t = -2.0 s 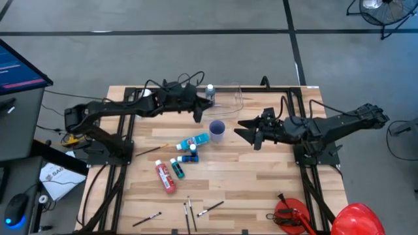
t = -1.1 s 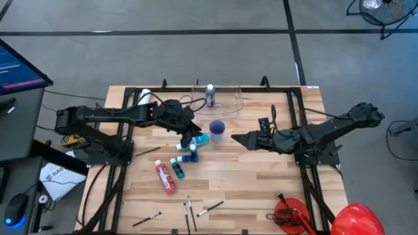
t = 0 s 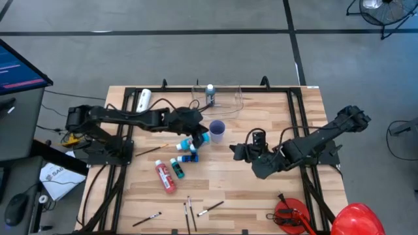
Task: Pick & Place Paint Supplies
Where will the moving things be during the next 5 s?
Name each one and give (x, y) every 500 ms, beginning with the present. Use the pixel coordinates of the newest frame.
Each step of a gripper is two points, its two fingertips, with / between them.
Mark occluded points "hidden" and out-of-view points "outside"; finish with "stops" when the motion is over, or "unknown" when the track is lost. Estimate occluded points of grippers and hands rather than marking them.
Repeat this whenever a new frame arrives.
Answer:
robot's left gripper: (209, 130)/(209, 130) (205, 142)/(205, 142) (185, 148)/(185, 148) (176, 151)/(176, 151) (177, 153)/(178, 156) stops
robot's right gripper: (230, 147)/(230, 147) (230, 150)/(230, 150) (229, 154)/(229, 154) (230, 155)/(230, 155) (230, 155)/(230, 155) (230, 155)/(230, 155) (229, 155)/(229, 155) (229, 155)/(229, 155) stops

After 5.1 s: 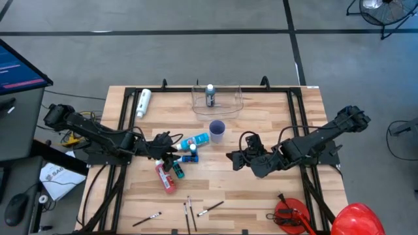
robot's left gripper: (178, 151)/(181, 157) (179, 151)/(181, 158) (182, 145)/(185, 154) (190, 148)/(193, 158) (193, 142)/(197, 152) (194, 143)/(197, 153) (194, 146)/(197, 157) (195, 145)/(197, 156) stops
robot's right gripper: (227, 155)/(232, 153) (226, 156)/(232, 153) (220, 173)/(224, 169) (218, 175)/(222, 171) stops

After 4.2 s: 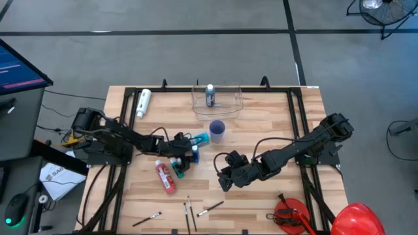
small teal-blue paint bottle: (195, 151) (195, 151) (195, 151) (194, 151) (192, 151) (184, 157) (182, 161) stops
robot's left gripper: (195, 148)/(198, 158) (196, 145)/(199, 155) (196, 144)/(199, 154) (197, 147)/(198, 152) (195, 148)/(196, 153) (187, 159)/(186, 165) stops
robot's right gripper: (217, 175)/(221, 171) (218, 175)/(221, 171) (218, 175)/(221, 171) (216, 175)/(220, 171) (204, 166)/(207, 163) (197, 156)/(199, 154) (192, 154)/(197, 147) (184, 163)/(190, 153) (185, 164)/(190, 153) (179, 162)/(184, 151) (178, 162)/(183, 152)

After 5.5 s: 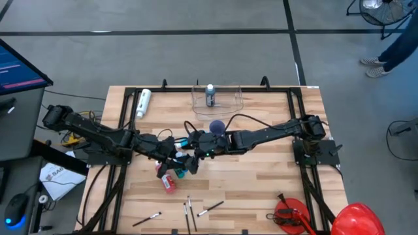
small teal-blue paint bottle: (182, 161) (182, 161) (182, 161) (182, 161) (182, 161) (182, 161) (182, 161) (184, 155) (189, 137) (202, 112) (212, 98)
robot's left gripper: (186, 162)/(185, 167) (186, 162)/(185, 167) (186, 162)/(185, 167) (186, 162)/(185, 167) (186, 162)/(185, 167) (186, 162)/(185, 168) (186, 163)/(185, 168) (186, 162)/(185, 169) (185, 155)/(183, 165) (183, 151)/(182, 161) (184, 142)/(185, 151)
robot's right gripper: (177, 159)/(182, 149) (177, 160)/(182, 150) (176, 162)/(181, 152) (174, 164)/(180, 155) (174, 162)/(179, 153) (174, 159)/(178, 152) (176, 160)/(178, 157) (181, 159)/(183, 155) (182, 135)/(185, 131) (200, 105)/(204, 101) (206, 99)/(210, 95)

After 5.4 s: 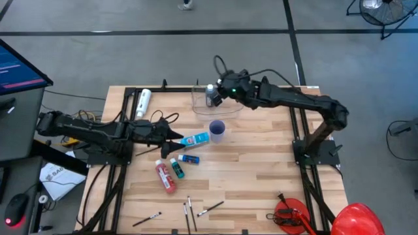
robot's left gripper: (184, 137)/(186, 145) (185, 136)/(189, 143) (190, 139)/(194, 147) (190, 139)/(194, 147) (190, 139)/(194, 147) (190, 139)/(194, 147) (190, 139)/(194, 147) (190, 139)/(194, 147) (191, 140)/(194, 148) (191, 145)/(193, 153) (191, 151)/(192, 159)
robot's right gripper: (217, 83)/(221, 81) (220, 88)/(224, 86) (218, 92)/(221, 90) (217, 93)/(220, 92) (218, 92)/(224, 90) (218, 92)/(224, 90) (218, 95)/(226, 93) (218, 95)/(228, 92) (225, 89)/(237, 86) (223, 96)/(234, 91) (216, 115)/(226, 109)

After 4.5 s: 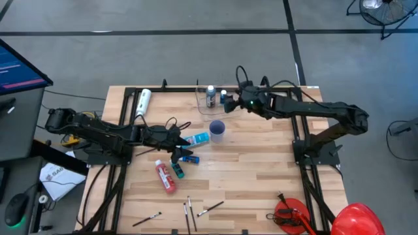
robot's left gripper: (191, 145)/(193, 153) (191, 151)/(192, 159) (189, 155)/(186, 163) (180, 158)/(175, 165) (170, 171)/(166, 178) (166, 171)/(161, 180) (168, 170)/(163, 179) (165, 171)/(160, 180) (162, 174)/(158, 183) (164, 177)/(161, 186) (165, 175)/(161, 188)
robot's right gripper: (223, 96)/(234, 91) (216, 115)/(226, 109) (209, 123)/(216, 116) (208, 124)/(213, 117) (208, 125)/(213, 118) (205, 129)/(211, 122) (204, 134)/(209, 127) (204, 138)/(209, 130) stops

